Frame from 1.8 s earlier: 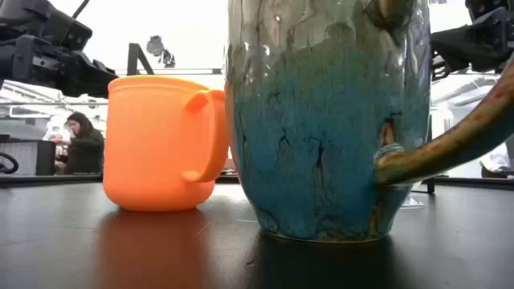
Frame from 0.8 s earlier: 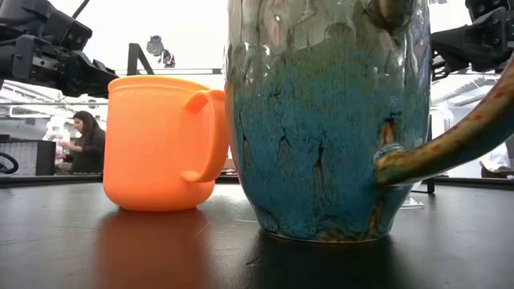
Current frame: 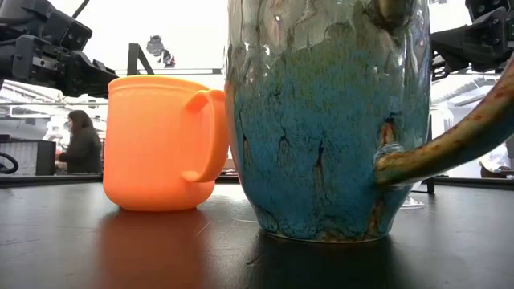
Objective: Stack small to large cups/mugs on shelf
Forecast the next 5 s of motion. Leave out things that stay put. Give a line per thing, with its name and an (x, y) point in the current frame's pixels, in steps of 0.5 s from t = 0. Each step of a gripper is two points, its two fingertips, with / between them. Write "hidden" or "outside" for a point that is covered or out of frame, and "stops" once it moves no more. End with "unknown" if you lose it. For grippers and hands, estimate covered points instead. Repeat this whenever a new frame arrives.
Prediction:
right gripper: (408, 42)/(414, 48) (408, 42)/(414, 48) (408, 42)/(414, 48) (408, 42)/(414, 48) (408, 42)/(414, 48) (407, 38)/(414, 44) (406, 33)/(412, 40) (400, 20)/(406, 27) (390, 2)/(397, 8) outside outside

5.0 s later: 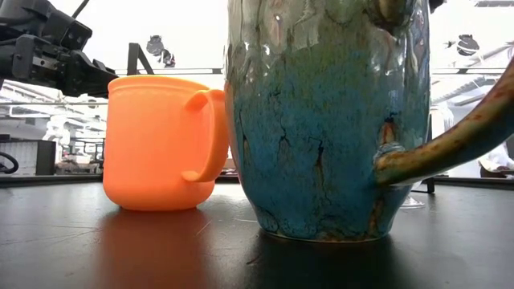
clear plastic cup: (398, 155) (398, 155) (398, 155) (398, 155) (398, 155) (398, 155) (398, 155) (400, 154) (403, 151) (412, 148) (413, 148)
right gripper: outside (361, 12)/(373, 18) (361, 28)/(382, 30) (361, 43)/(392, 43) (361, 58)/(402, 57) (359, 76)/(403, 73) (362, 94)/(409, 90) (371, 108)/(415, 104) (380, 122)/(417, 118) (391, 128)/(414, 124) (394, 128)/(412, 125)

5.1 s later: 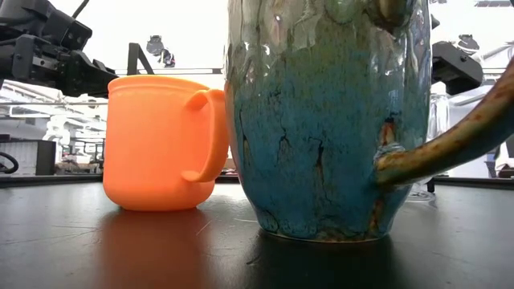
clear plastic cup: (413, 148) (411, 140) (403, 109) hidden hidden hidden hidden hidden hidden hidden hidden
right gripper: (394, 128)/(412, 125) (392, 121)/(410, 118) (380, 86)/(399, 83) (365, 60)/(383, 57) (360, 60)/(379, 57) (349, 58)/(368, 55) (329, 54)/(349, 51) (306, 55)/(326, 53) (290, 68)/(311, 66) (280, 83)/(301, 81) (278, 103)/(298, 101)

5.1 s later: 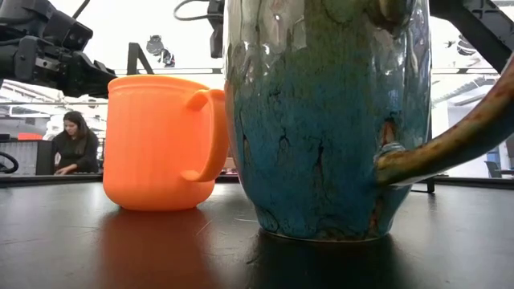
right gripper: (277, 108)/(297, 107) (279, 120)/(300, 119) (279, 123)/(300, 121) (278, 138)/(302, 136) (275, 142)/(309, 140) (271, 141)/(312, 139) (272, 128)/(316, 127) (279, 99)/(324, 97) (284, 79)/(328, 78) (301, 60)/(342, 59) (321, 40)/(357, 39)

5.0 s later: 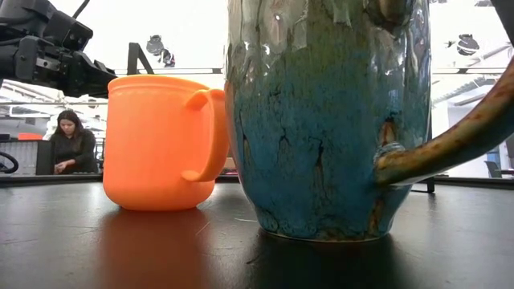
left gripper: (135, 87)/(127, 93) (135, 87)/(127, 93) (135, 87)/(127, 93) (135, 87)/(127, 93) (135, 59)/(129, 64) (144, 18)/(139, 22) (190, 7)/(185, 12) (240, 25)/(232, 29) (264, 51)/(253, 56) (276, 56)/(263, 62) (274, 66)/(259, 70)
right gripper: (321, 40)/(357, 39) (341, 32)/(373, 32) (361, 36)/(385, 36) (388, 58)/(402, 61) (403, 69)/(413, 72) (407, 73)/(416, 76) (407, 72)/(415, 76) (409, 62)/(417, 66) (416, 40)/(423, 46) (438, 24)/(443, 29) (433, 29)/(437, 34)

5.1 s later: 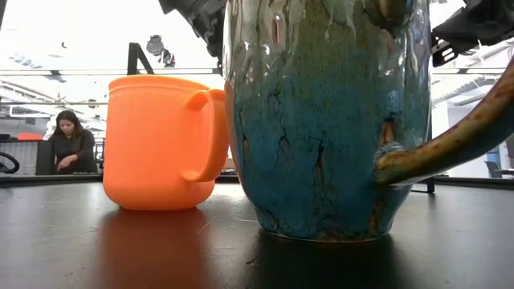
left gripper: (273, 68)/(259, 72) (291, 62)/(269, 66) (309, 56)/(277, 60) (309, 64)/(269, 68) (308, 75)/(264, 79) (305, 89)/(258, 92) (304, 97)/(255, 100) (304, 98)/(255, 101) (304, 99)/(255, 102) (299, 108)/(249, 112) (289, 124)/(241, 128)

